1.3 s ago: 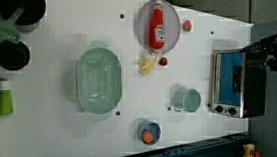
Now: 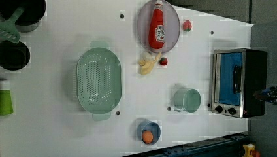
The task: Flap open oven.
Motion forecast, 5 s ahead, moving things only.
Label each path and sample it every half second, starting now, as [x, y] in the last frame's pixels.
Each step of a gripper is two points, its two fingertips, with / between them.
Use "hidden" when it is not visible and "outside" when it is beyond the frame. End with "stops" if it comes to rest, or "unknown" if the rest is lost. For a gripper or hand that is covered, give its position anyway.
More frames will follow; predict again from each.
blue oven door with black handle: [229, 79] [229, 79] [229, 79] [229, 79] [229, 79] [229, 79] [229, 79] [228, 79] [222, 78] [211, 78] [207, 78]
robot gripper: [254, 94]/[254, 96] [261, 85]/[261, 88] [256, 84]/[256, 86] [250, 82]/[250, 84] [244, 80]/[244, 83] [239, 81]/[239, 84] [236, 80]/[236, 83] [231, 78]/[231, 81] [218, 75]/[218, 78] [200, 76]/[200, 79] [194, 76]/[194, 79]

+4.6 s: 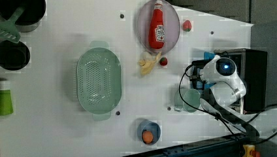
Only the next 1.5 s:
robot gripper: [194, 77]/[194, 79] [194, 76]/[194, 78] [196, 70]/[196, 73] [197, 65]/[198, 69]

